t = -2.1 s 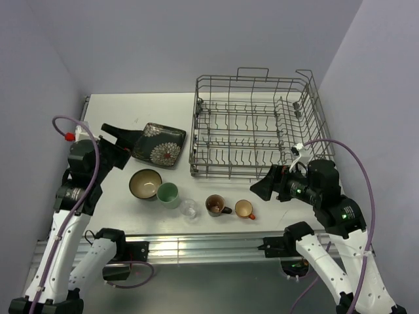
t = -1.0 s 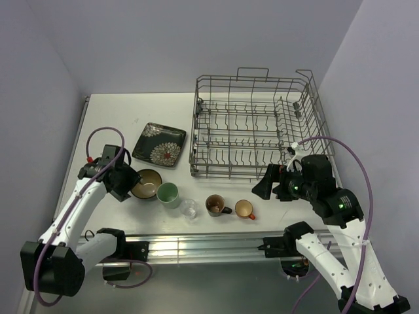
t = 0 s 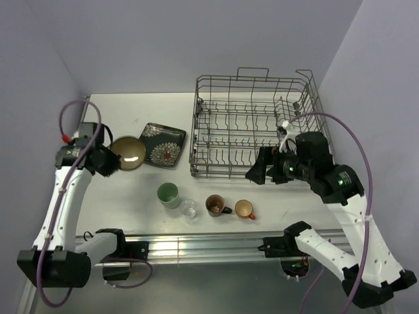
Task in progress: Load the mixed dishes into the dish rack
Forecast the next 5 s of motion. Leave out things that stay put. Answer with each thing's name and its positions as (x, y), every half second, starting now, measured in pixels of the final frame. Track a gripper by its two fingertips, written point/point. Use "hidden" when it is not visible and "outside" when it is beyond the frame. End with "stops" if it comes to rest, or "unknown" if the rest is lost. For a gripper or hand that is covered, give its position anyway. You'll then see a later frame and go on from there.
blue bowl with tan interior: (128, 153) (169, 151) (178, 171) hidden hidden hidden (183, 179) hidden (235, 92) (239, 95) (241, 103)
robot's left gripper: (118, 167)/(118, 167) (164, 165)/(164, 165) (169, 178)/(169, 178) (169, 180)/(169, 180) (168, 186)/(169, 186) (168, 189)/(168, 189) (168, 186)/(169, 186) (146, 119)/(168, 104) (144, 131)/(167, 121) (147, 136)/(169, 127) (148, 140)/(169, 130)
robot's right gripper: (246, 174)/(265, 173) (199, 160)/(217, 146) (183, 198)/(195, 177) (182, 215)/(190, 192) (169, 211)/(177, 186) (172, 212)/(178, 193) (176, 202)/(176, 200) (177, 159)/(178, 157) (222, 84)/(223, 84) (236, 80)/(236, 81) (240, 92)/(240, 93)

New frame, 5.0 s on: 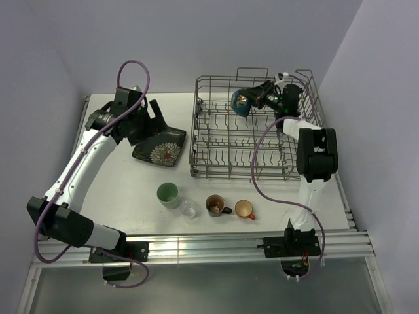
blue bowl with tan interior: (241, 103) (243, 105) (249, 109) (249, 118) stops
green cup: (168, 196) (168, 196) (168, 196) (168, 196) (168, 196) (168, 173) (167, 146) (171, 122) (193, 120) (194, 110) (198, 113)
robot's left gripper: (148, 139)/(169, 130) (149, 145)/(169, 135) (154, 148)/(173, 138) (154, 150)/(172, 140) (145, 173)/(164, 164) (146, 190)/(163, 183) (160, 190)/(160, 190) (162, 127)/(162, 127) (186, 126)/(186, 126) (188, 117)/(188, 117) (191, 121)/(191, 121)
robot's right gripper: (239, 92)/(239, 93) (244, 95)/(244, 96) (252, 98)/(252, 99) (256, 106)/(257, 113) (254, 104)/(259, 116) (258, 99)/(266, 111) (232, 100)/(244, 109) (217, 123)/(220, 133) (221, 107)/(212, 119) (214, 111)/(207, 123) (208, 107)/(202, 118)

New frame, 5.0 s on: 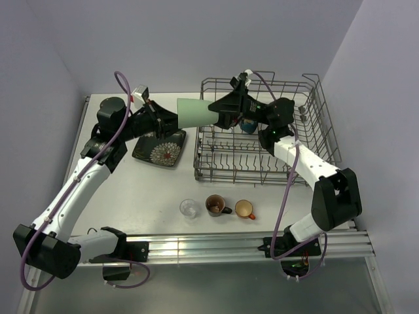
green cup: (198, 113) (210, 105) (275, 128) (288, 138) (285, 139) (285, 141) (285, 144) stops
robot's left gripper: (191, 121)/(191, 121) (170, 135)/(178, 115) (153, 164)/(167, 148) (155, 166)/(169, 152) (157, 164)/(171, 151) (166, 165)/(181, 153) (189, 174)/(207, 168) (192, 181)/(211, 177) (191, 180)/(210, 177) (188, 177)/(206, 176) (184, 175)/(202, 173)
robot's right gripper: (208, 107)/(202, 118) (217, 99)/(221, 108) (274, 123)/(290, 129) (281, 131)/(299, 136) (278, 134)/(295, 139) (278, 136)/(295, 140) (275, 138)/(297, 144) (276, 135)/(299, 142) (267, 136)/(290, 137) (269, 138)/(291, 135) (275, 139)/(288, 137)

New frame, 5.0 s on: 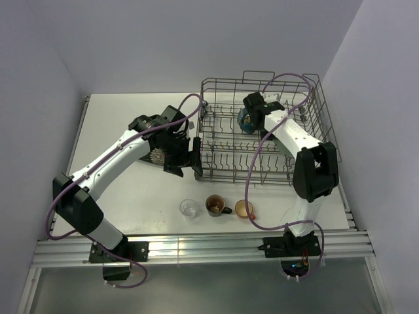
blue bowl with tan interior: (249, 119) (249, 119) (249, 119) (249, 119) (249, 119) (249, 119) (252, 117) (256, 115) stops
green cup: (285, 145) (283, 139) (281, 132) (272, 145) (272, 152) (272, 152) (276, 150) (282, 148) stops
dark brown mug: (217, 205) (217, 205) (217, 205) (217, 205) (217, 205) (217, 205) (217, 205) (217, 205) (216, 197) (213, 196) (208, 197)
wire dish rack: (264, 131) (264, 131) (264, 131) (264, 131) (264, 131) (265, 131) (269, 129) (275, 126) stops
robot's left gripper: (184, 175)/(202, 173) (184, 176)/(202, 173) (184, 177)/(202, 174) (185, 177)/(203, 173) (190, 187)/(208, 186) (196, 195)/(209, 197) (208, 192)/(219, 195) (208, 192)/(220, 194) (196, 195)/(209, 196) (191, 194)/(206, 195) (199, 197)/(200, 197)
robot's right gripper: (275, 139)/(288, 137) (277, 130)/(292, 129) (273, 125)/(290, 127) (264, 141)/(280, 142) (260, 137)/(283, 141) (263, 138)/(284, 141) (267, 141)/(289, 143) (267, 143)/(289, 145) (267, 145)/(288, 147) stops

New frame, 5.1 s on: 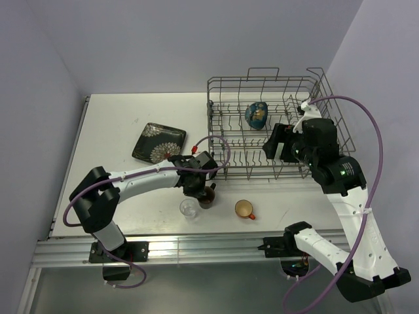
dark brown mug: (206, 197) (220, 176) (220, 154) (218, 132) (217, 124) (217, 120) (219, 119) (232, 124) (245, 129) (256, 133) (259, 139)
robot's left gripper: (199, 196)/(199, 196) (214, 173)/(214, 173) (215, 154)/(215, 154) (214, 135)/(214, 135) (215, 126)/(215, 126) (215, 123)/(215, 122) (214, 124)/(214, 124) (211, 132)/(208, 120) (153, 158)/(164, 144) (157, 183)/(170, 174) (157, 184)/(171, 176)
robot's right gripper: (264, 146)/(286, 147) (239, 152)/(256, 154) (227, 147)/(233, 152) (235, 126)/(235, 131) (225, 128)/(221, 133) (221, 125)/(221, 129) (219, 121)/(219, 124) (219, 122)/(222, 125) (240, 119)/(251, 124) (253, 133)/(267, 137) (255, 138)/(270, 141)

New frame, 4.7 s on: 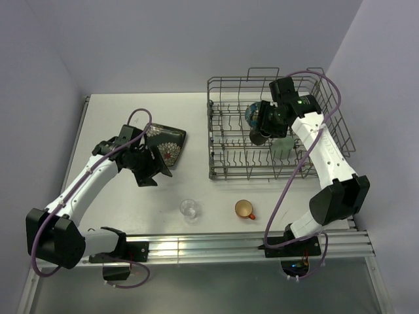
dark brown mug: (259, 135) (258, 142) (257, 149) (257, 156) stops
clear glass: (189, 209) (189, 209) (189, 209) (189, 209) (188, 210) (198, 189) (208, 165) (218, 141) (215, 136) (210, 129) (230, 118)
robot's left gripper: (157, 184)/(171, 175) (157, 184)/(171, 177) (158, 185)/(172, 177) (166, 192)/(180, 187) (172, 211)/(184, 208) (187, 196)/(188, 196) (215, 157)/(216, 157) (214, 146)/(214, 146) (212, 141)/(212, 141) (207, 145)/(210, 135) (152, 162)/(164, 148)
robot's right gripper: (256, 133)/(270, 136) (254, 143)/(269, 145) (253, 148)/(267, 150) (249, 149)/(271, 151) (253, 138)/(276, 141) (241, 139)/(262, 143) (218, 140)/(225, 150) (221, 130)/(220, 139) (220, 132)/(219, 140) (215, 131)/(215, 136) (227, 110)/(237, 115)

